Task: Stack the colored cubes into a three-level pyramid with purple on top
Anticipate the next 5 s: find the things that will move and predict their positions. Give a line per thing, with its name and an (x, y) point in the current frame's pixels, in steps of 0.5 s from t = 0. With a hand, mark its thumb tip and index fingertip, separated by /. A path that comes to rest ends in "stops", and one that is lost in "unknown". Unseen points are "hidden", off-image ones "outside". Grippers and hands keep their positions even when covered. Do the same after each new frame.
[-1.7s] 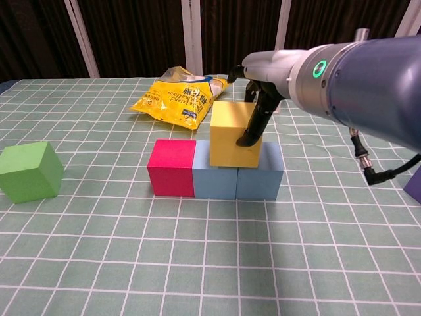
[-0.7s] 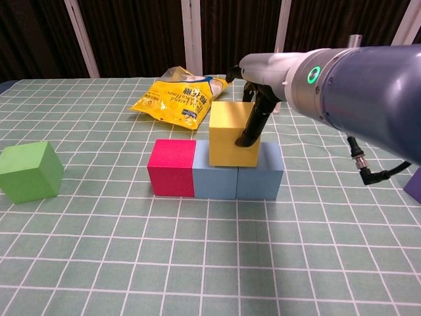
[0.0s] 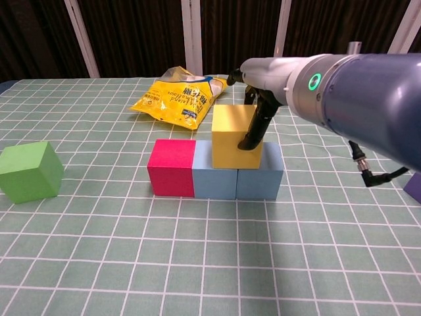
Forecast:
left robot hand: outside outside outside outside outside outside (4, 121)/(13, 43) (2, 146)/(9, 86) (8, 170)/(17, 109) (16, 187)/(27, 121) (24, 184)/(32, 122)
right robot hand: (241, 146)/(230, 84) (243, 148)/(231, 85) (244, 151)/(232, 88) (245, 156)/(229, 92) (263, 155)/(242, 86) (342, 140)/(318, 65) outside outside outside outside outside

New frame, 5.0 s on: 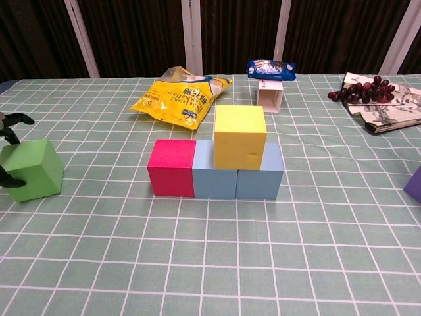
green cube: (30, 170) (62, 134) (98, 107) (134, 116) (159, 122) (172, 125) (178, 128) (182, 129) (188, 132) stops
left robot hand: (24, 184)/(32, 122) (52, 148)/(70, 84) (86, 118)/(112, 55) (123, 126)/(149, 65) (151, 132)/(176, 72) (165, 136)/(188, 74) (171, 139)/(194, 77) (176, 140)/(198, 79) (182, 144)/(203, 82) (186, 144)/(207, 82) (185, 145)/(206, 83)

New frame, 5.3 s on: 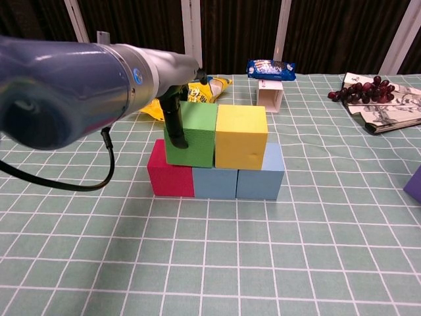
left robot hand: (185, 145)/(205, 83) (185, 145)/(204, 82) (185, 147)/(204, 84) (184, 148)/(203, 84) (188, 148)/(206, 85) (191, 150)/(209, 85) (189, 153)/(209, 87) (186, 141)/(209, 69) (170, 117)/(192, 36) (96, 96)/(112, 8) (42, 117)/(56, 29)

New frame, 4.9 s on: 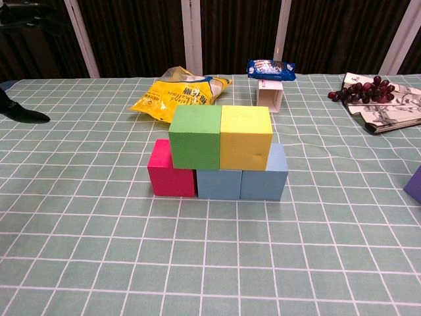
purple cube: (419, 186) (419, 186) hidden hidden hidden hidden hidden hidden hidden (400, 58) (329, 62)
left robot hand: (47, 119)/(62, 31) (20, 110)/(28, 20) (14, 106)/(20, 16) (20, 108)/(28, 17) (19, 109)/(27, 20) (15, 109)/(22, 23) (16, 110)/(24, 23) (17, 110)/(26, 24) (16, 108)/(23, 20) (17, 108)/(25, 21) (17, 111)/(25, 27)

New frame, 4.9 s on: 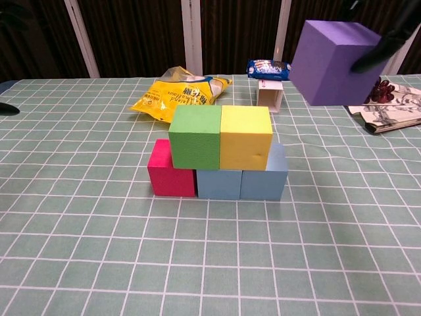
purple cube: (338, 63) (292, 55) (272, 64) (255, 71) (245, 75) (242, 76) (234, 83) (227, 89) (224, 91) (227, 91) (228, 91)
right robot hand: (354, 68)/(332, 7) (299, 61)/(283, 0) (276, 70)/(264, 2) (256, 77)/(252, 8) (244, 81)/(245, 13) (241, 83)/(245, 13) (232, 90)/(237, 22) (225, 96)/(230, 27) (222, 98)/(226, 29) (224, 98)/(227, 30) (226, 98)/(228, 30)

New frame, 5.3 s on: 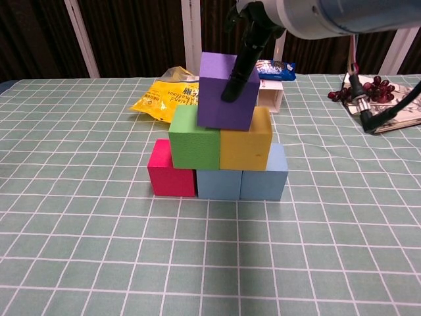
right robot hand: (225, 99)/(226, 30) (226, 99)/(228, 31) (224, 103)/(226, 35) (222, 105)/(224, 36) (221, 106)/(224, 36) (223, 106)/(225, 37) (223, 110)/(223, 41) (241, 108)/(235, 37) (310, 94)/(299, 23) outside outside

